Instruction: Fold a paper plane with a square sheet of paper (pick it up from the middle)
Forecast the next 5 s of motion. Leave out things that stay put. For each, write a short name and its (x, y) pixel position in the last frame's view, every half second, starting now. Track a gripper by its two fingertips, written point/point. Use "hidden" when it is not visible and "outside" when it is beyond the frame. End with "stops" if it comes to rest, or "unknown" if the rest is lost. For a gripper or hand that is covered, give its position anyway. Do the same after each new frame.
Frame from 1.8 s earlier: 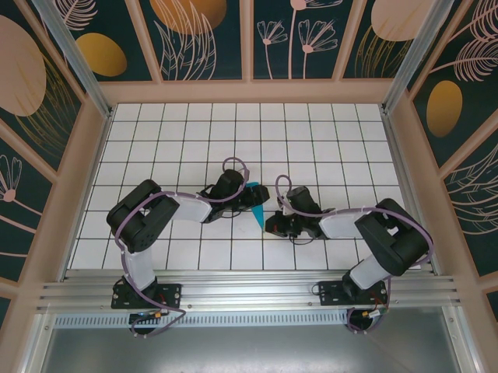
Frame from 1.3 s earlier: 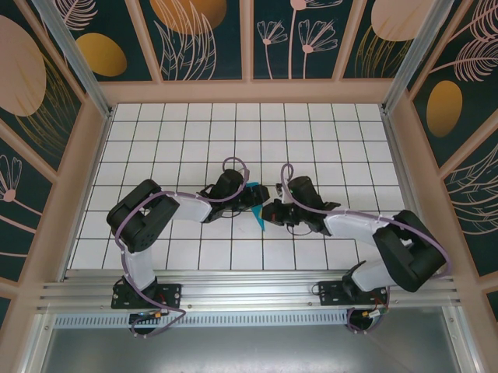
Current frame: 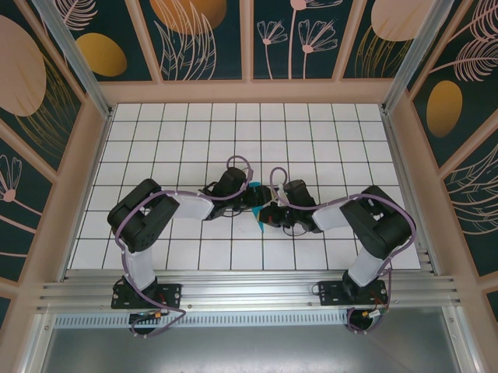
robot's left gripper: (257, 199)/(269, 195) (250, 190)/(263, 186) (246, 182)/(259, 178) (236, 168)/(249, 164) (242, 182)/(248, 180) (248, 193)/(253, 190) (248, 193)/(253, 191) (248, 193)/(254, 190) (249, 178)/(256, 175) (251, 194)/(256, 192) (245, 190)/(251, 188)

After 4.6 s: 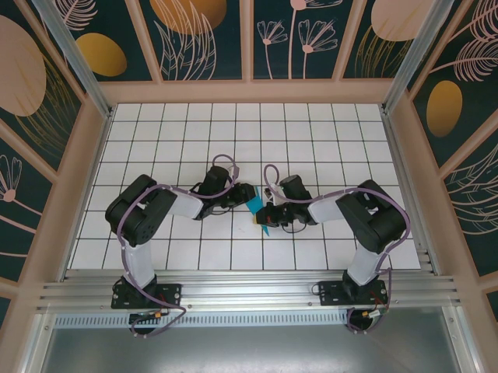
robot's left gripper: (250, 195)/(255, 192) (241, 187)/(247, 185) (243, 175)/(248, 173) (256, 197)/(261, 195) (256, 197)/(260, 195) (256, 197)/(260, 195) (254, 193)/(262, 190) (231, 180)/(249, 174) (238, 194)/(256, 191) (233, 205)/(239, 204) (231, 208)/(234, 207)
robot's right gripper: (255, 221)/(255, 221) (256, 222)/(257, 222) (256, 222)/(256, 222) (256, 222)/(256, 222) (260, 226)/(260, 226) (268, 235)/(268, 235) (273, 224)/(277, 225) (285, 191)/(297, 196) (284, 190)/(297, 196) (271, 201)/(282, 205) (250, 205)/(260, 206)

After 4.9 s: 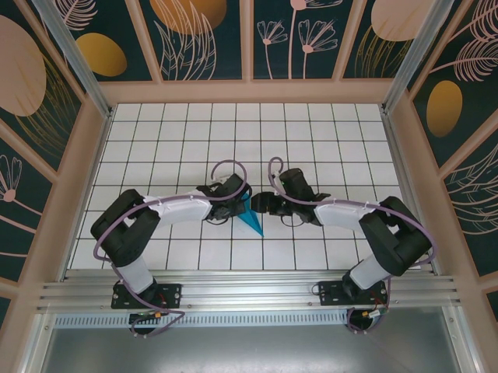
blue folded paper plane: (246, 210) (247, 211) (247, 211) (248, 211) (247, 211) (260, 197) (265, 193) stops
robot's left gripper: (232, 207)/(235, 206) (233, 204)/(236, 203) (233, 204)/(237, 203) (234, 204)/(237, 204) (233, 204)/(238, 202) (223, 192)/(235, 187) (219, 194)/(232, 189) (219, 194)/(232, 189) (219, 195)/(232, 190) (216, 192)/(228, 187) (199, 189)/(216, 181)
robot's right gripper: (251, 204)/(262, 205) (249, 209)/(259, 209) (248, 212)/(257, 212) (247, 215)/(254, 214) (249, 214)/(250, 214) (266, 191)/(267, 191) (267, 199)/(271, 199) (264, 200)/(272, 200) (264, 199)/(272, 200) (261, 196)/(272, 198) (261, 165)/(284, 169)

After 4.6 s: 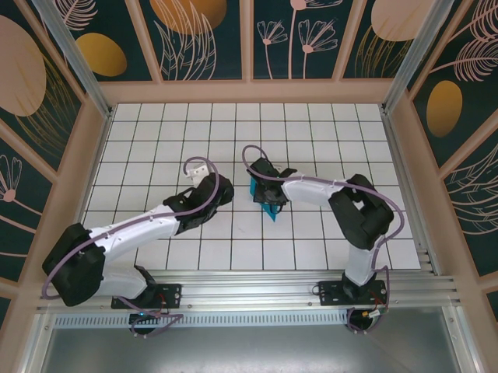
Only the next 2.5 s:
robot's left gripper: (214, 190)/(226, 185) (193, 188)/(215, 179) (133, 180)/(159, 164) (124, 180)/(151, 169) (125, 176)/(153, 168) (127, 174)/(154, 167)
robot's right gripper: (261, 195)/(274, 197) (270, 160)/(295, 164) (347, 173)/(372, 182) (335, 174)/(360, 178) (336, 169)/(362, 173) (336, 169)/(362, 173)

